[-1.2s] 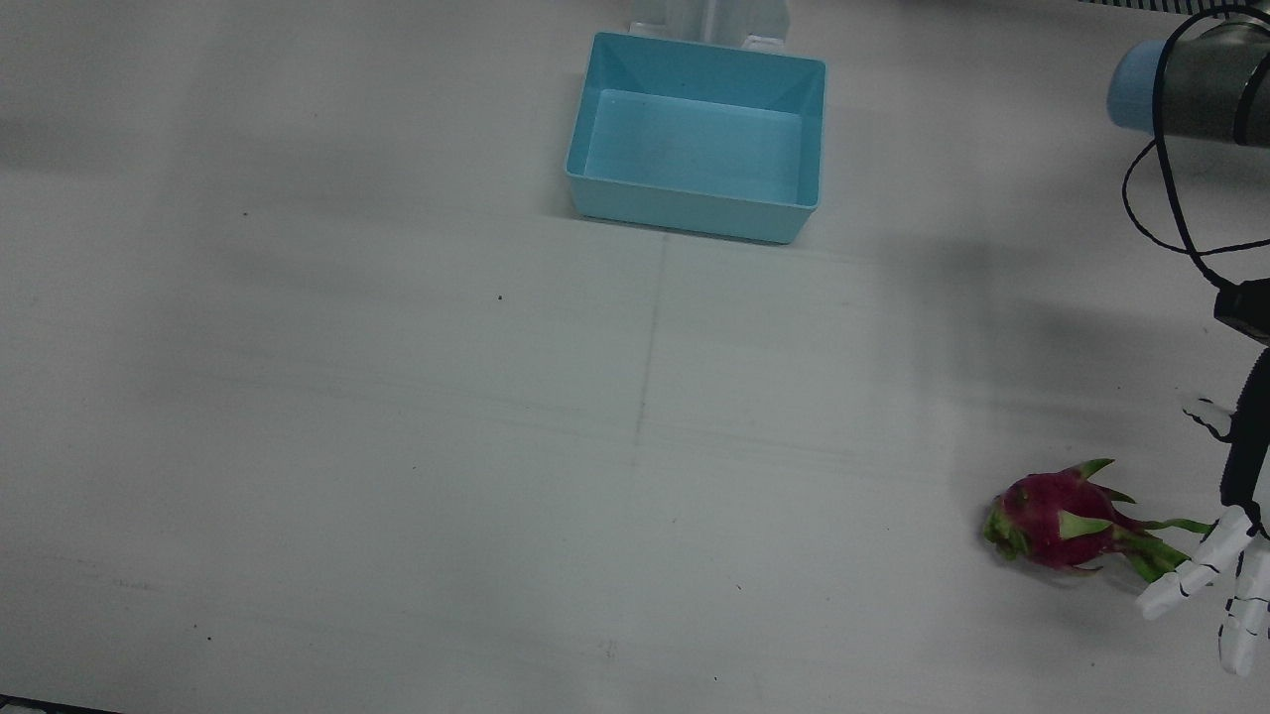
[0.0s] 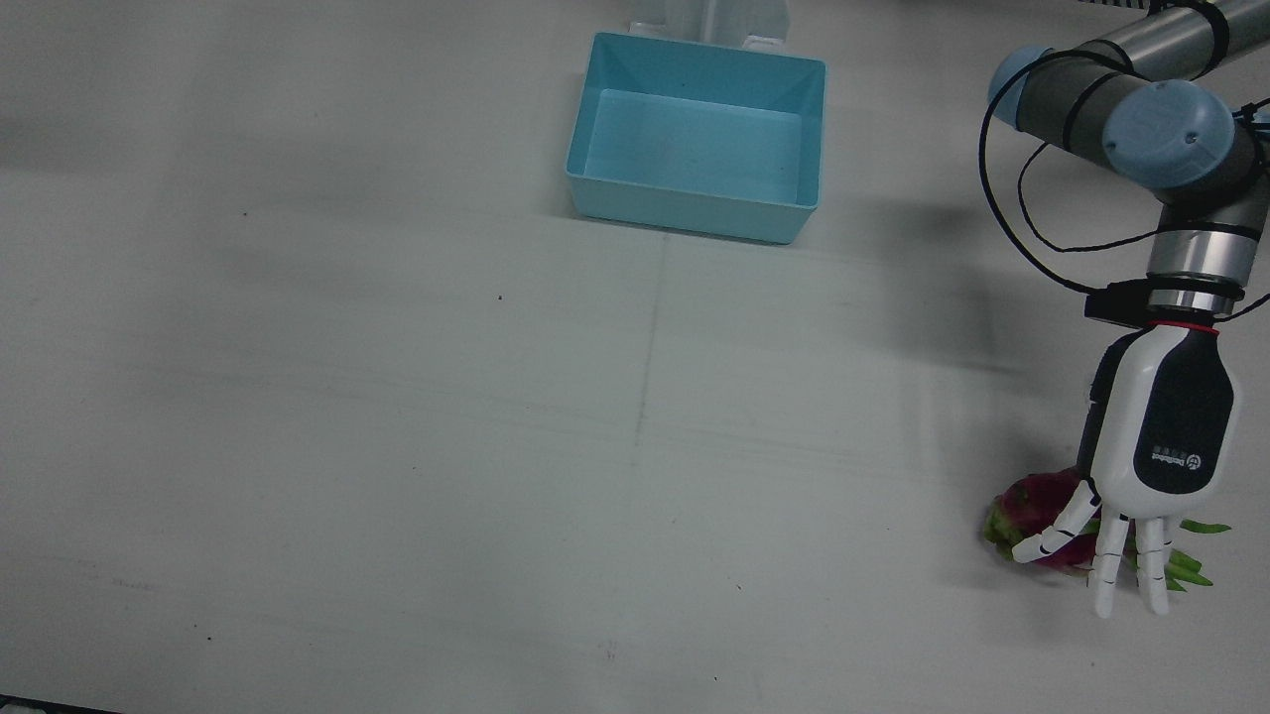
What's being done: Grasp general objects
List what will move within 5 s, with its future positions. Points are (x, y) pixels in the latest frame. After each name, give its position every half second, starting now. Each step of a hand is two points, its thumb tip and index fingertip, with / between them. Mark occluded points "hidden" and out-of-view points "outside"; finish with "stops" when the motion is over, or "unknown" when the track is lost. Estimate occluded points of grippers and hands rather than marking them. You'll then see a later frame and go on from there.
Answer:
red dragon fruit with green leaves: (1072, 522) (1064, 514) (1061, 511) (1065, 515) (1067, 513) (1066, 508) (1035, 473) (1003, 439) (972, 405) (842, 297) (711, 189)
five-fingered robot hand: (1103, 422)/(1018, 553) (1090, 436)/(1008, 567) (1076, 446)/(997, 572) (1061, 450)/(981, 564) (1058, 454)/(983, 552) (1054, 456)/(985, 539) (1024, 422)/(957, 502) (994, 389)/(929, 464) (964, 355)/(901, 426) (839, 240)/(760, 275) (713, 126)/(619, 123)

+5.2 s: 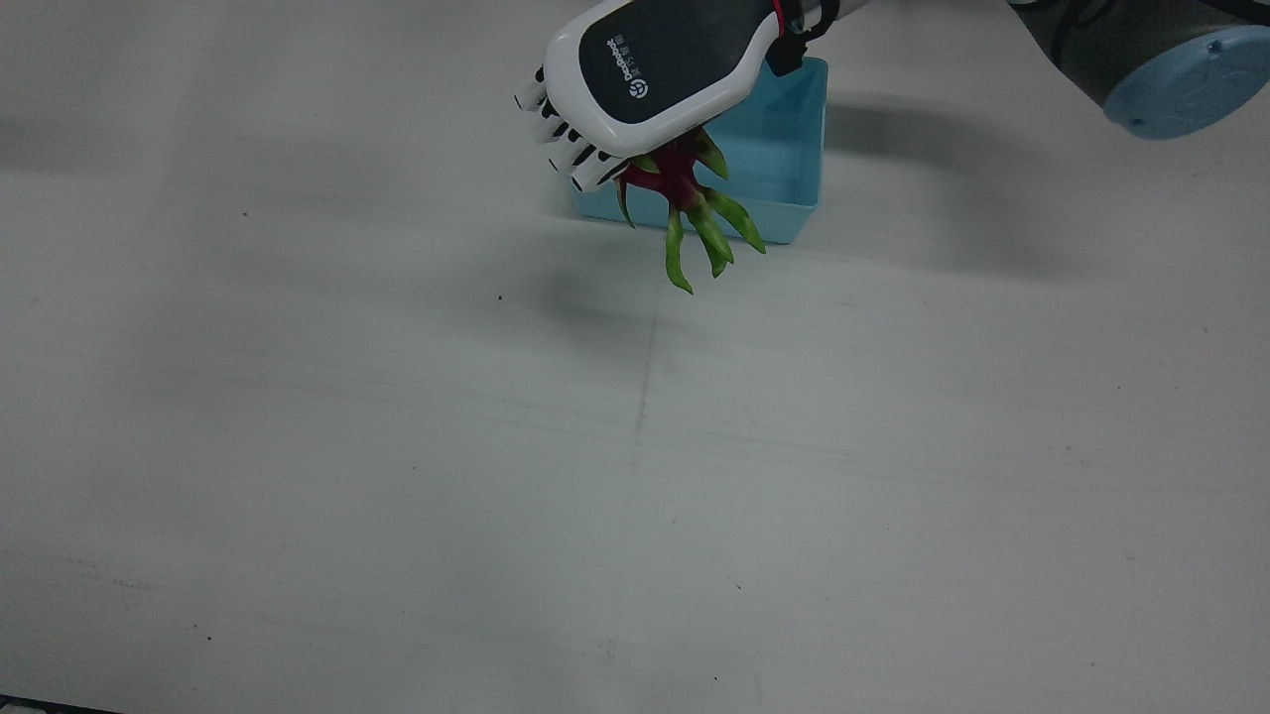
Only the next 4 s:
red dragon fruit with green leaves: (665, 151) (644, 115) (627, 86) (646, 112) (665, 137) hidden hidden hidden (690, 97)
five-fingered robot hand: (669, 85)/(569, 69) (650, 52)/(554, 40) (634, 24)/(540, 17) (643, 40)/(544, 44) (653, 56)/(548, 71) (713, 118)/(613, 146) (866, 231)/(811, 296) (1020, 345)/(1010, 447) (1173, 458)/(1209, 597)

